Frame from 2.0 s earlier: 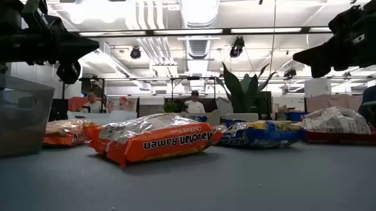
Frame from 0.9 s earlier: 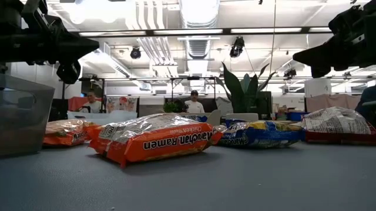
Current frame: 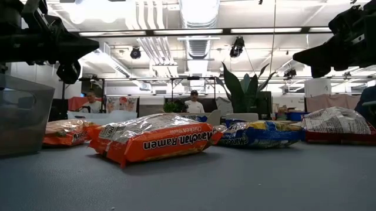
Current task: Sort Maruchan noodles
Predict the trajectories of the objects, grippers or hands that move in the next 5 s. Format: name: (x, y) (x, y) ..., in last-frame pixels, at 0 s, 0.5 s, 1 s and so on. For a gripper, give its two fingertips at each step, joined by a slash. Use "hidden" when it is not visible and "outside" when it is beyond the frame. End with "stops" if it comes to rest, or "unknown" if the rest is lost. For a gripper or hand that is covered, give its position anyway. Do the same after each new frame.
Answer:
robot's left gripper: (99, 46)/(99, 46) (99, 46)/(99, 46) (99, 46)/(99, 46) (99, 46)/(99, 46) (100, 44)/(100, 44) outside outside (168, 30)/(168, 30) (158, 66)/(158, 66) (152, 107)/(152, 107) (178, 100)/(182, 100)
robot's right gripper: (295, 70)/(295, 70) (295, 70)/(295, 70) (295, 70)/(295, 70) (295, 70)/(295, 70) (294, 69)/(294, 69) (290, 12)/(290, 13) (282, 8)/(282, 8) (283, 3)/(283, 3) (282, 6)/(282, 6) (282, 9)/(282, 9) (282, 9)/(282, 9)

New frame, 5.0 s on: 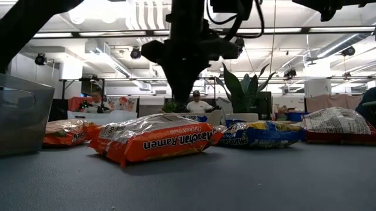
robot's left gripper: (178, 100)/(182, 100) (181, 100)/(196, 103) (183, 112)/(199, 116) (177, 119)/(197, 126) (181, 120)/(192, 124) (193, 97)/(193, 97) (216, 80)/(216, 80) (192, 96)/(209, 98) (185, 112)/(212, 121) (174, 124)/(196, 139) (170, 125)/(187, 138)

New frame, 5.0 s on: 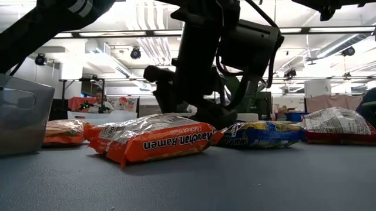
blue and yellow ramen packet: hidden hidden hidden (172, 38) (161, 45) (149, 53) (138, 70) (128, 87) (118, 98) (111, 100) (105, 103)
robot's left gripper: (170, 125)/(187, 138) (178, 124)/(183, 128) (192, 70)/(194, 70) (183, 12)/(184, 12) (174, 17)/(176, 17) (153, 43)/(154, 42) (137, 58)/(138, 56) (122, 84)/(123, 83) (119, 95)/(120, 93) (113, 94)/(115, 93) (102, 99)/(106, 97)
robot's right gripper: (281, 9)/(281, 9) (281, 9)/(281, 9) (281, 9)/(281, 9) (281, 9)/(281, 9) (281, 9)/(281, 9) (280, 17)/(280, 17) (268, 17)/(268, 17) (268, 7)/(268, 7) (268, 3)/(268, 3) stops

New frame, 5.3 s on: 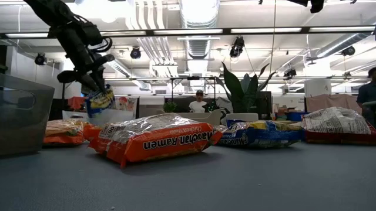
blue and yellow ramen packet: (100, 104) (103, 105) (106, 106) (107, 107) (107, 107) (107, 107) (106, 107) (105, 108) (107, 98) (110, 91) (109, 100)
robot's left gripper: (100, 94)/(104, 92) (101, 89)/(104, 87) (103, 77)/(106, 75) (111, 78)/(114, 76) (95, 84)/(108, 81) (103, 88)/(118, 86) (100, 103)/(115, 105) (102, 111)/(113, 113) (105, 102)/(108, 102) (107, 89)/(109, 89) (105, 99)/(107, 99)

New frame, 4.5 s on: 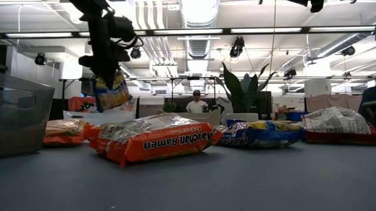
blue and yellow ramen packet: (110, 91) (109, 100) (112, 105) (116, 113) (117, 116) stops
blue and yellow ramen packet: (260, 134) (260, 134) (260, 134) (260, 134) (260, 134) (260, 134) (260, 134) (260, 134) (260, 134) (260, 134) (244, 135)
red and white ramen packet: (337, 127) (337, 127) (337, 127) (337, 127) (337, 127) (337, 127) (337, 127) (337, 127) (337, 127) (333, 127) (276, 121)
robot's left gripper: (107, 89)/(109, 89) (105, 99)/(107, 99) (110, 103)/(112, 103) (111, 106)/(116, 106) (114, 103)/(123, 101) (136, 73)/(142, 68) (161, 43)/(161, 36) (163, 50)/(163, 43) (168, 58)/(169, 51) (176, 63)/(178, 56) (176, 62)/(178, 54)
robot's right gripper: (268, 3)/(268, 3) (268, 3)/(268, 3) (268, 3)/(268, 3) (268, 3)/(268, 3) (268, 3)/(268, 3) (268, 3)/(268, 3) (267, 4)/(267, 4) (256, 12)/(256, 12) (294, 93)/(294, 93) (359, 103)/(359, 103) (271, 93)/(271, 93)

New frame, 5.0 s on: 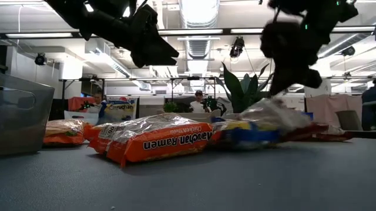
orange chicken ramen packet: (155, 139) (149, 139) stops
red and white ramen packet: (276, 121) (275, 127) (275, 127) (275, 127) (275, 127) (273, 127) (271, 117) (269, 104) (262, 88) (228, 62) (194, 62)
robot's left gripper: (176, 62)/(178, 54) (186, 62)/(187, 52) (214, 70)/(217, 60) (245, 93)/(247, 91) (251, 124)/(251, 124) (248, 129)/(248, 129) (247, 129)/(247, 129) (247, 114)/(247, 114) (205, 44)/(205, 44) (150, 10)/(150, 10) (137, 17)/(137, 17)
robot's right gripper: (271, 93)/(271, 93) (294, 99)/(294, 100) (299, 108)/(308, 119) (290, 113)/(300, 131) (281, 108)/(289, 129) (272, 108)/(278, 129) (265, 117)/(269, 133) (265, 105)/(266, 114) (252, 79)/(254, 87) (220, 51)/(225, 56) (186, 55)/(192, 57)

